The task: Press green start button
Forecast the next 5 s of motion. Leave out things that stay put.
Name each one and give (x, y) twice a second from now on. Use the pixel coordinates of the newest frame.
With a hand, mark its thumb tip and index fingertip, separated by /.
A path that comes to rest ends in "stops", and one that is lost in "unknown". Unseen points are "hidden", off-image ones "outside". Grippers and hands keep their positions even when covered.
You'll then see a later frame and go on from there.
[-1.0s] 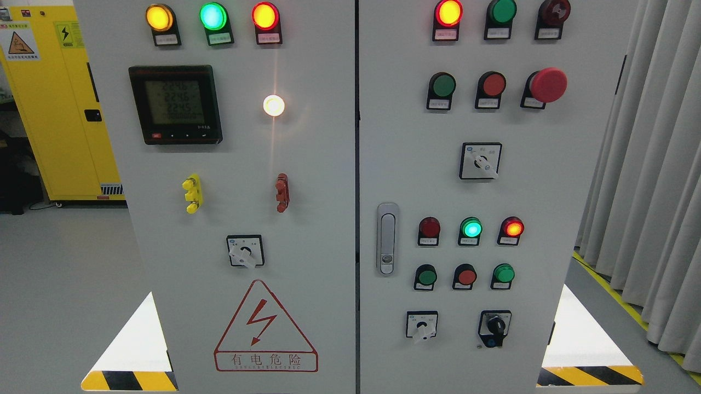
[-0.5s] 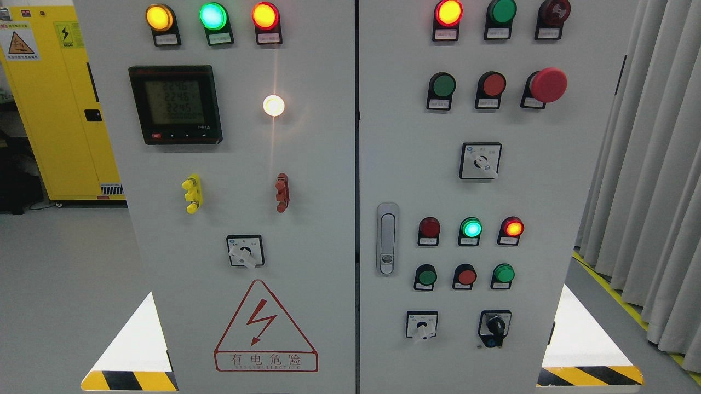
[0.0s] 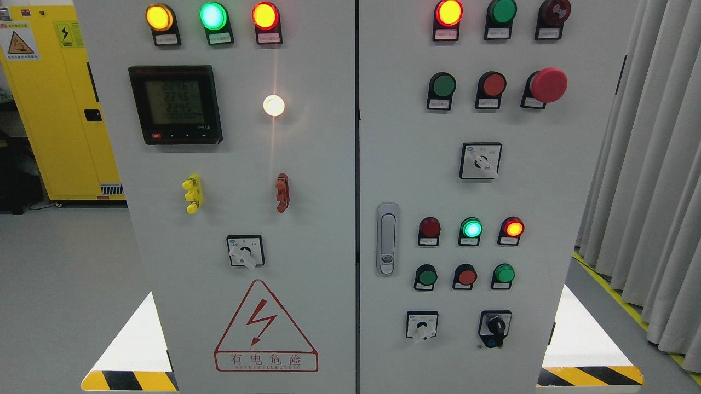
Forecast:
right robot hand: outside outside outside outside outside (447, 393)/(440, 345) (442, 379)/(437, 312) (440, 367)/(436, 294) (439, 356)/(435, 285) (437, 350)/(434, 281) (435, 347)/(433, 281)

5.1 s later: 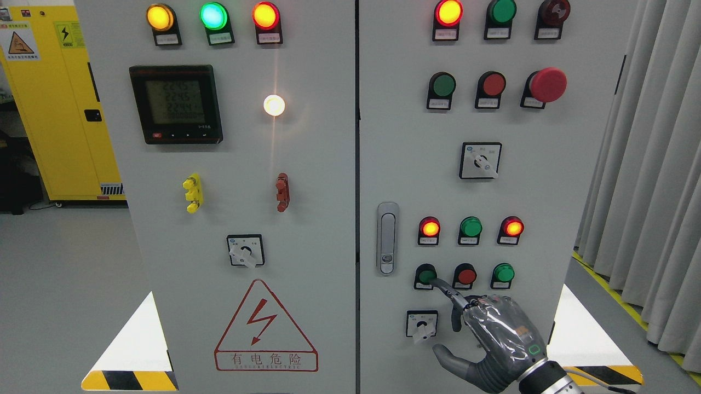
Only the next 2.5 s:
right robot hand: (435, 347)/(433, 281) (433, 344)/(432, 279) (434, 350)/(434, 283) (436, 356)/(437, 287) (445, 388)/(454, 311) (466, 393)/(462, 327)

